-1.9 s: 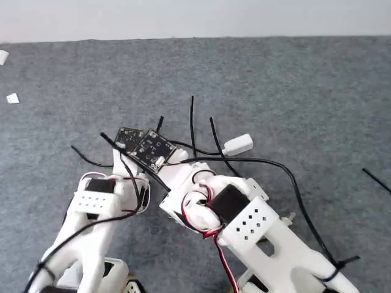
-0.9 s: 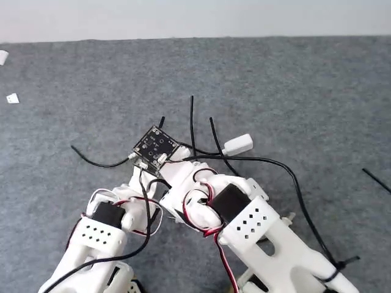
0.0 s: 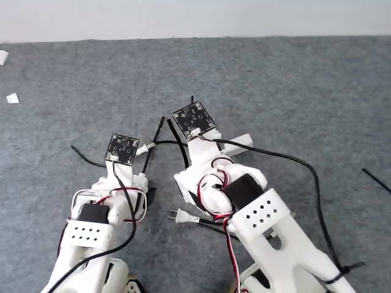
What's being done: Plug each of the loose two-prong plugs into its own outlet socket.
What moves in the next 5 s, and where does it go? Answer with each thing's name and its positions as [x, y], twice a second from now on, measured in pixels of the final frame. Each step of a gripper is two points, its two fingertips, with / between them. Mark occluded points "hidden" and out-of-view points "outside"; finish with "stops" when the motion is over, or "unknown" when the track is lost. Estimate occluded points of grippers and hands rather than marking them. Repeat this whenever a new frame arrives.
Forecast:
white outlet socket with black cord: [144, 172] [144, 172] [145, 172] [153, 169] [164, 162] stops
white two-prong plug with black cord: [185, 160] [189, 156] [190, 154] [207, 150] [207, 150] [208, 148] [195, 153] [182, 150] [169, 148] [162, 146] [164, 144]
left gripper: [127, 188]/[155, 191] [126, 190]/[151, 195] [131, 196]/[154, 201] [144, 186]/[168, 186] [155, 181]/[183, 181] [155, 182]/[189, 183] [123, 181]/[161, 178] [109, 180]/[145, 174] [94, 180]/[128, 169] [86, 180]/[118, 167] [86, 180]/[118, 167]
right gripper: [185, 181]/[194, 176] [188, 179]/[197, 174] [190, 178]/[199, 173] [203, 175]/[213, 171] [203, 174]/[213, 170] [204, 173]/[214, 169] [193, 173]/[203, 169] [181, 173]/[190, 169] [168, 173]/[178, 169] [161, 172]/[171, 168] [162, 171]/[172, 166]

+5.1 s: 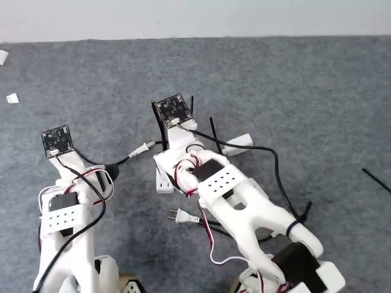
white outlet socket with black cord: [164, 162] [164, 162] [164, 162] [164, 162] [164, 162] [165, 163] [165, 168] [164, 171] [163, 172] [178, 169] [216, 161]
white two-prong plug with black cord: [164, 143] [164, 141] [160, 138] [160, 137] [161, 137] [162, 145] [162, 158] [160, 162] [158, 161] [171, 154] [206, 138]
right gripper: [162, 170]/[172, 166] [163, 169]/[173, 165] [162, 170]/[172, 165] [162, 170]/[172, 165] [162, 170]/[172, 165] [162, 174]/[172, 170] [162, 184]/[172, 179] [161, 192]/[171, 186] [159, 197]/[169, 190] [172, 192]/[182, 187] [207, 175]/[217, 171]

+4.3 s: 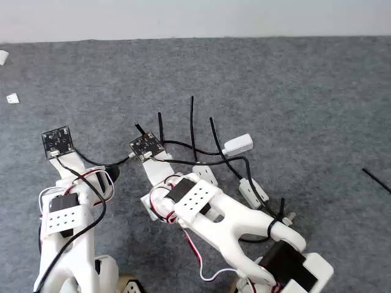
white outlet socket with black cord: [162, 172] [200, 164] [238, 156] [269, 150] hidden hidden hidden hidden hidden hidden [390, 240]
white two-prong plug with black cord: [156, 160] [192, 144] [227, 129] [255, 116] hidden hidden hidden [368, 189] stops
white outlet socket with black cord: [198, 160] [198, 160] [198, 160] [198, 160] [198, 160] [198, 160] [198, 160] [198, 160] [198, 161] [197, 168] [162, 178]
left gripper: [86, 181]/[119, 167] [86, 181]/[119, 167] [86, 181]/[119, 167] [90, 180]/[124, 167] [112, 179]/[152, 167] [135, 177]/[179, 167] [161, 174]/[210, 166] [181, 173]/[223, 166] [190, 177]/[216, 174] [184, 183]/[205, 186] [150, 193]/[171, 195]
right gripper: [158, 200]/[167, 193] [193, 182]/[203, 177] [228, 164]/[238, 161] [256, 150]/[266, 148] outside outside outside [380, 226]/[390, 232] [380, 226]/[390, 232] [374, 220]/[390, 227] [325, 197]/[346, 203]

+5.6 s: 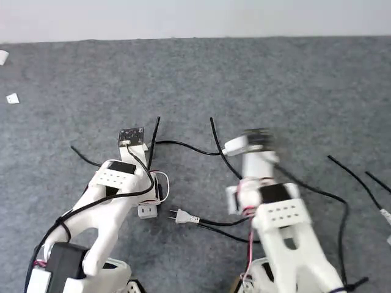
white outlet socket with black cord: [149, 181] [141, 179] [141, 179] [141, 179] [141, 179] [141, 179] [141, 179] [142, 180] [152, 183] [159, 186] [158, 186]
white two-prong plug with black cord: [209, 219] [209, 219] [209, 219] [209, 219] [209, 219] [209, 219] [209, 219] [212, 217] [216, 214] [221, 212] [233, 211]
left gripper: [138, 198]/[160, 197] [128, 195]/[150, 196] [128, 195]/[149, 196] [127, 195]/[149, 197] [127, 195]/[148, 197] [127, 195]/[148, 197] [127, 195]/[148, 197] [128, 195]/[151, 198] [135, 198]/[166, 204] [140, 201]/[178, 207] [138, 200]/[180, 203]
right gripper: [235, 201]/[260, 195] [209, 217]/[225, 200] [202, 227]/[215, 203] [196, 225]/[209, 195] [194, 230]/[205, 202] [195, 227]/[205, 205] [194, 223]/[201, 208] [196, 219]/[201, 209] [199, 214]/[205, 205] [204, 210]/[210, 201] [215, 204]/[224, 195]

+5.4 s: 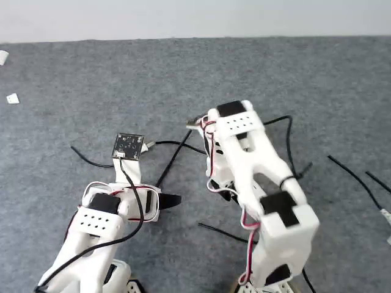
white two-prong plug with black cord: [243, 211] [242, 213] [241, 215] [241, 215] [241, 215] [241, 216] [234, 200] [225, 178] [219, 160] [249, 186] [228, 190]
right gripper: [224, 200]/[235, 190] [241, 210]/[253, 197] [258, 220]/[271, 204] [278, 235]/[287, 217] [281, 242]/[288, 228] [281, 244]/[286, 235] [267, 221]/[271, 214] [250, 191]/[254, 185] [235, 165]/[240, 159] [237, 165]/[243, 159] [231, 183]/[236, 178]

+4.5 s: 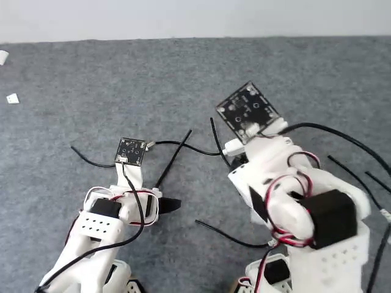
white two-prong plug with black cord: [249, 186] [228, 190] [243, 189] [229, 180] [218, 173] [220, 174] [222, 175] [222, 174] [220, 171] stops
right gripper: [237, 165]/[243, 159] [231, 183]/[236, 178] [230, 174]/[235, 168] [230, 183]/[237, 176] [230, 191]/[239, 181] [230, 191]/[240, 181] [230, 191]/[241, 181] [228, 190]/[239, 180] [226, 191]/[236, 182] stops

